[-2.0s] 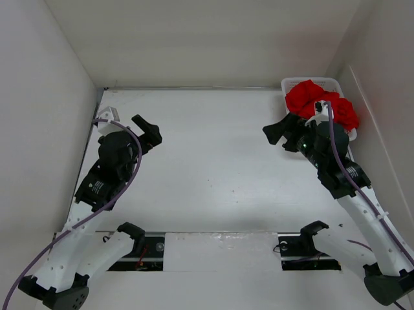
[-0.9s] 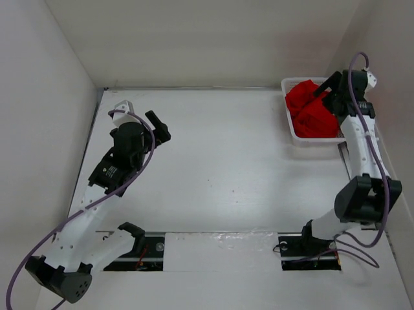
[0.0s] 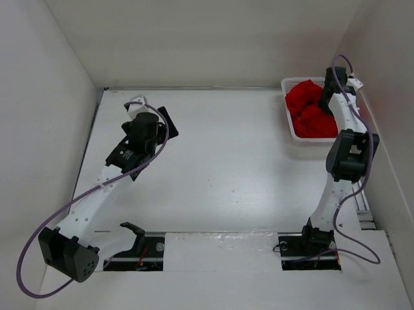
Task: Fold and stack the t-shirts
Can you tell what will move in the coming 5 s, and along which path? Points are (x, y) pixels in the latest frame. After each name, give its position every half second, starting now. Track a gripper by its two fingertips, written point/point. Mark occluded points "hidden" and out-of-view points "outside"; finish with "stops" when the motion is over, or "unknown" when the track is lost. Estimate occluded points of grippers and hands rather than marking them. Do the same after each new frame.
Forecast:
red t-shirt: (317, 116) (315, 100) (286, 101) (234, 141) (202, 166) (202, 163) (202, 165) (202, 166) (202, 166) (203, 166) (204, 161)
robot's left gripper: (148, 133)/(172, 124) (150, 132)/(174, 123) (147, 132)/(170, 122) (132, 148)/(154, 133) (140, 163)/(162, 150) (153, 168)/(174, 157) (166, 184)/(183, 175) (172, 182)/(182, 177) (176, 181)/(177, 180) (175, 180)/(176, 179) (171, 175)/(172, 174)
robot's right gripper: (327, 111)/(327, 112) (334, 78)/(335, 80) (301, 32)/(302, 33) (203, 114)/(204, 113) (193, 144)/(214, 140) (218, 129)/(240, 131) (197, 148)/(219, 144) (180, 145)/(201, 141) (185, 146)/(202, 144) (198, 143)/(198, 143) (208, 134)/(208, 134)

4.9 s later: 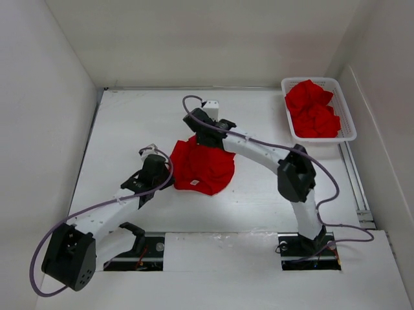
red t-shirt: (203, 164) (211, 147) (229, 128) (212, 131) (141, 169) (156, 182) (202, 180) stops
robot's left gripper: (172, 177)/(172, 177) (164, 152)/(165, 151) (145, 101)/(146, 100) (104, 85)/(105, 85) (75, 111)/(76, 112) (184, 74)/(185, 74) (196, 96)/(216, 94) (172, 112)/(194, 108) (158, 184)/(177, 173) (157, 196)/(175, 182) (160, 194)/(169, 187)
robot's right gripper: (205, 137)/(205, 137) (257, 113)/(257, 113) (297, 88)/(297, 88) (397, 70)/(397, 70) outside (304, 87)/(304, 87) (291, 91)/(291, 91) (277, 101)/(278, 101) (215, 143)/(237, 143) (208, 170)/(229, 167) (213, 166)/(233, 166)

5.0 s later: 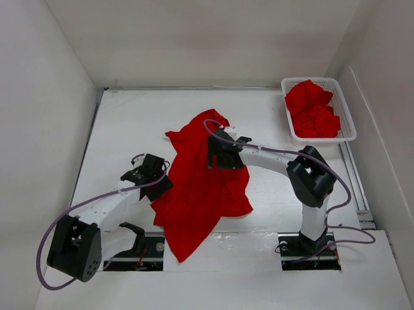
red t-shirt: (202, 180) (202, 180) (210, 171) (209, 158) (207, 149) stops
robot's left gripper: (160, 194)/(169, 187) (162, 185)/(163, 185) (160, 160)/(161, 159) (158, 119)/(159, 118) (149, 104)/(166, 97) (142, 96)/(163, 86) (147, 156)/(167, 144) (159, 192)/(177, 180) (193, 192)/(215, 187) (181, 194)/(201, 185) (178, 188)/(189, 182)
robot's right gripper: (213, 166)/(233, 166) (227, 165)/(229, 165) (247, 156)/(247, 156) (256, 148)/(256, 148) (245, 139)/(246, 139) (236, 133)/(255, 139) (254, 152)/(274, 159) (269, 167)/(287, 178) (272, 167)/(291, 178) stops

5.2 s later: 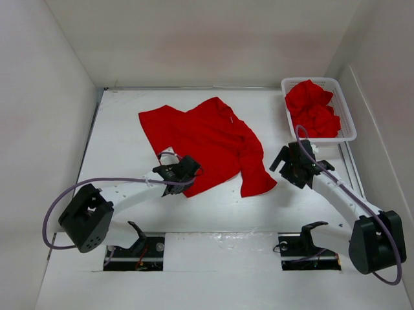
red t-shirt: (206, 146) (206, 146) (206, 146) (207, 145) (206, 146) (206, 147) (205, 146) (206, 137) (236, 130) (236, 128) (227, 119)
robot's left gripper: (182, 185)/(186, 183) (183, 187)/(188, 184) (184, 189)/(191, 187) (187, 181)/(188, 181) (179, 183)/(180, 183) (176, 184)/(177, 184) (175, 179)/(175, 178) (168, 153)/(169, 153) (120, 96)/(120, 95) (103, 61)/(104, 61) (141, 47)/(142, 46)
robot's right gripper: (272, 169)/(290, 180) (272, 169)/(290, 181) (272, 169)/(290, 181) (266, 173)/(285, 182) (259, 178)/(276, 186) (266, 178)/(278, 185) (267, 182)/(267, 182) (270, 140)/(270, 140) (367, 76)/(367, 76) outside (317, 44)/(317, 44)

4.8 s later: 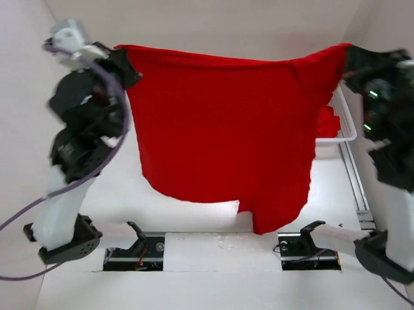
red t-shirt: (231, 130) (224, 93) (228, 59) (218, 127) (215, 139) (214, 145) (214, 145) (214, 145) (216, 145) (215, 145) (210, 147)
robot's left gripper: (120, 49)/(121, 48) (135, 11)/(136, 10) (145, 28)/(146, 28) (174, 154)/(175, 154) (165, 176)/(166, 175) (156, 199)/(170, 181) (166, 145)/(183, 130) (174, 152)/(191, 140) (171, 152)/(185, 139) (164, 153)/(178, 139) (146, 158)/(159, 141)
robot's right gripper: (353, 44)/(353, 44) (299, 12)/(299, 12) (304, 40)/(304, 40) (268, 159)/(268, 159) (273, 184)/(273, 185) (268, 181)/(286, 195) (232, 146)/(253, 149) (239, 148)/(259, 151) (249, 150)/(268, 156) (270, 157)/(285, 163) (289, 166)/(305, 178)

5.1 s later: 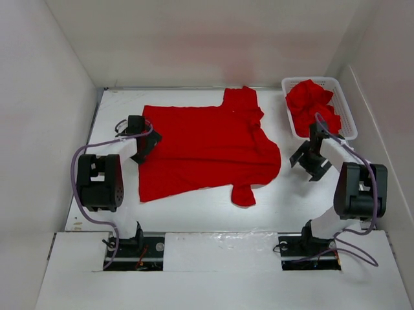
red t-shirt: (209, 147) (209, 147) (209, 147) (215, 147) (215, 147) (215, 147) (208, 143) (195, 138) stops
robot's left gripper: (145, 159)/(158, 142) (148, 136)/(165, 121) (151, 120)/(168, 109) (139, 125)/(155, 114) (136, 118)/(153, 107) (171, 116)/(190, 111) (150, 120)/(168, 113) (135, 113)/(152, 105) (120, 106)/(139, 94) (122, 187)/(135, 167) (118, 189)/(126, 169)
robot's right gripper: (292, 167)/(308, 180) (236, 137)/(257, 140) (225, 126)/(243, 130) (259, 121)/(276, 126) (239, 124)/(258, 126) (243, 131)/(262, 134) (220, 127)/(238, 129) (213, 115)/(229, 119) (214, 113)/(235, 112) (216, 190)/(238, 187) (216, 190)/(238, 191)

